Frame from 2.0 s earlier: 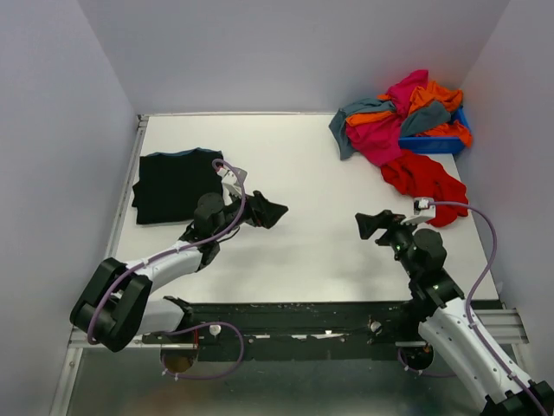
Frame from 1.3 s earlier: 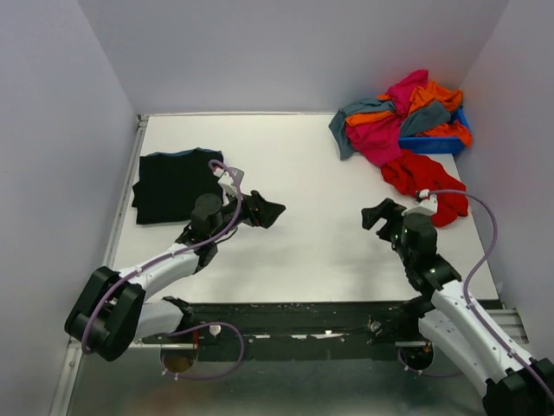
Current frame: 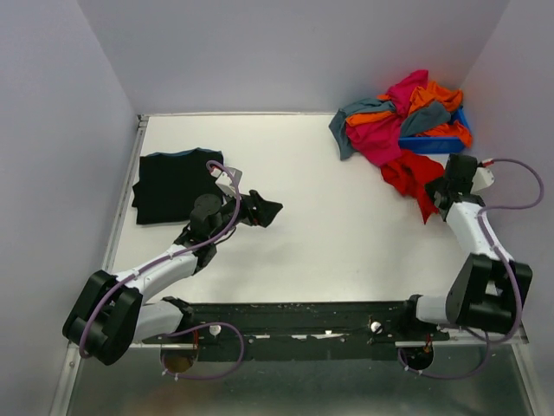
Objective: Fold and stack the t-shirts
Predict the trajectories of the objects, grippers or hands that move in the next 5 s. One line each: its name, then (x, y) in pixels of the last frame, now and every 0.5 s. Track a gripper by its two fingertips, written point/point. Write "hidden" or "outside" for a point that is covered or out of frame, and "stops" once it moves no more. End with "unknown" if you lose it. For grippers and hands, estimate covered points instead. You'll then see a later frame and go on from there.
red t-shirt: (419, 181) (394, 176) (334, 204) (328, 222) (328, 222) (323, 221) (314, 218) (306, 219) (306, 209) (306, 200) (306, 191)
robot's left gripper: (262, 198)/(281, 204) (262, 200)/(281, 205) (256, 195)/(277, 200) (263, 200)/(283, 206) (299, 215)/(317, 228) (305, 212)/(316, 220) (291, 195)/(291, 195) (267, 191)/(267, 191) (239, 177)/(239, 177) (235, 179)/(235, 179) (236, 173)/(236, 173)
robot's right gripper: (431, 188)/(431, 188) (412, 104)/(412, 104) (363, 116)/(379, 123) (359, 208)/(377, 218) (358, 197)/(373, 207) (359, 202)/(374, 211) (366, 213)/(379, 222) (362, 232)/(364, 234) (385, 193)/(385, 193) (392, 184)/(406, 201) (386, 209)/(396, 220)

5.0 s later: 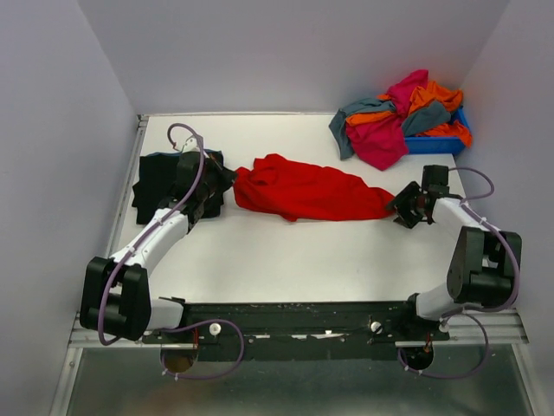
robot's left gripper: (236, 173)/(236, 173) (230, 176)/(230, 176) (221, 139)/(221, 139) (230, 163)/(244, 154) (225, 189)/(237, 181) (222, 203)/(234, 195) (224, 207)/(236, 199) (242, 206)/(250, 201) (239, 209)/(247, 204) (244, 211)/(244, 211) (242, 199)/(242, 199)
robot's right gripper: (386, 208)/(394, 219) (393, 205)/(393, 205) (400, 156)/(406, 164) (394, 196)/(399, 201) (391, 193)/(397, 201) (392, 190)/(395, 194) (399, 188)/(399, 188) (399, 209)/(399, 209) (394, 206)/(394, 206) stops

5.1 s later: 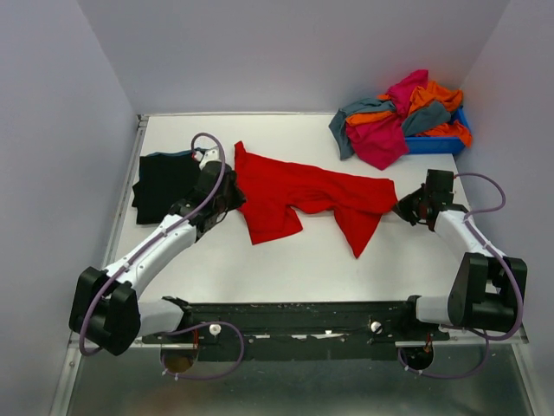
red t-shirt: (308, 197) (308, 197) (308, 197) (308, 197) (308, 197) (308, 197) (307, 197) (307, 197) (308, 196) (304, 190) (280, 166)
robot's left gripper: (243, 194)/(243, 194) (233, 211)/(249, 206) (244, 214)/(244, 214) (253, 197)/(253, 197) (228, 218)/(228, 218) (226, 226)/(237, 223) (228, 225)/(241, 220) (239, 214)/(243, 213) (232, 219)/(232, 219) (208, 119)/(208, 119) (103, 75)/(103, 75)
robot's right gripper: (394, 208)/(394, 208) (393, 209)/(393, 209) (393, 209)/(393, 209) (392, 211)/(392, 211) (392, 211)/(392, 211) (393, 208)/(393, 208) (391, 208)/(391, 208) (391, 208)/(391, 208) (391, 208)/(391, 208) (402, 140)/(402, 140) (464, 124)/(464, 124)

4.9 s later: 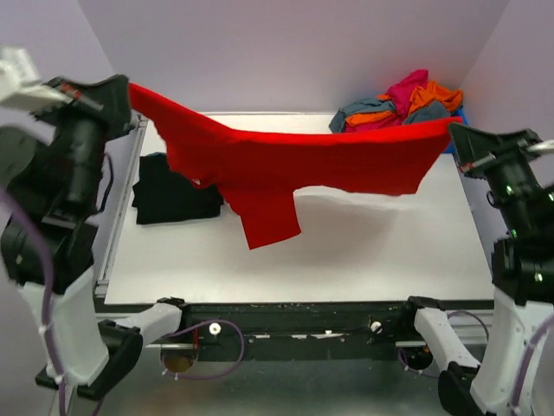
red t-shirt: (282, 164) (281, 181) (299, 158) (294, 104) (301, 161) (308, 185) (310, 195) (310, 195) (310, 190) stops
robot's left gripper: (123, 73)/(123, 73) (156, 47)/(156, 47) outside (185, 56)/(185, 56) (188, 158)/(188, 158) (195, 197)/(195, 197) (200, 199)/(200, 199) (210, 178)/(210, 178) (218, 158)/(218, 158) (219, 150)/(219, 150) (223, 144)/(223, 144)
robot's right gripper: (454, 121)/(454, 121) (445, 99)/(445, 99) (437, 60)/(437, 60) (406, 124)/(406, 124) (413, 183)/(413, 183) (423, 233)/(423, 233) (410, 242)/(410, 242) (405, 223)/(405, 223) (403, 210)/(403, 210) (396, 200)/(396, 200) (397, 196)/(397, 196)

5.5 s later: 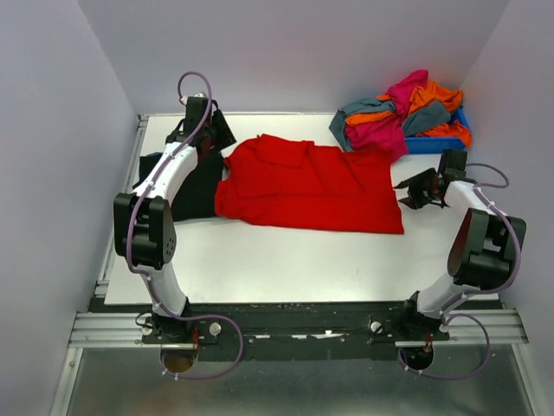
robot's left gripper: (220, 146)/(233, 140) (201, 168)/(213, 160) (195, 173)/(205, 166) (203, 175)/(209, 171) (211, 181)/(211, 181) (194, 183)/(194, 183) (186, 181)/(197, 172) (214, 170)/(214, 170) (192, 168)/(192, 168) (208, 177)/(208, 177) (221, 171)/(221, 171)
robot's right gripper: (396, 189)/(400, 200) (394, 224)/(397, 232) (396, 232)/(399, 238) (404, 231)/(404, 231) (412, 232)/(412, 232) (412, 232)/(412, 232) (413, 231)/(413, 231) (411, 231)/(411, 231) stops

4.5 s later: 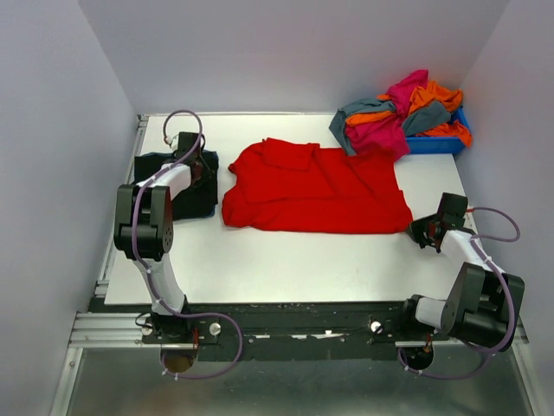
folded black and teal t-shirt stack: (173, 186) (173, 186) (173, 186) (161, 190) stops
robot's left gripper: (206, 178)/(206, 178) (221, 171)/(221, 171) (217, 176)/(217, 176) (201, 180)/(201, 180) (215, 182)/(219, 181) (220, 234)/(230, 225) (226, 229)/(234, 217) (228, 219)/(228, 219) (211, 218)/(211, 218) (211, 233)/(217, 226) (217, 226)/(217, 226)
robot's right gripper: (408, 230)/(408, 230) (407, 231)/(407, 231) (406, 231)/(406, 231) (407, 231)/(407, 231) (408, 230)/(408, 230) (407, 230)/(407, 230) (406, 230)/(406, 230) (407, 230)/(407, 230) (409, 239)/(409, 239) (407, 245)/(407, 245) (406, 245)/(406, 245)

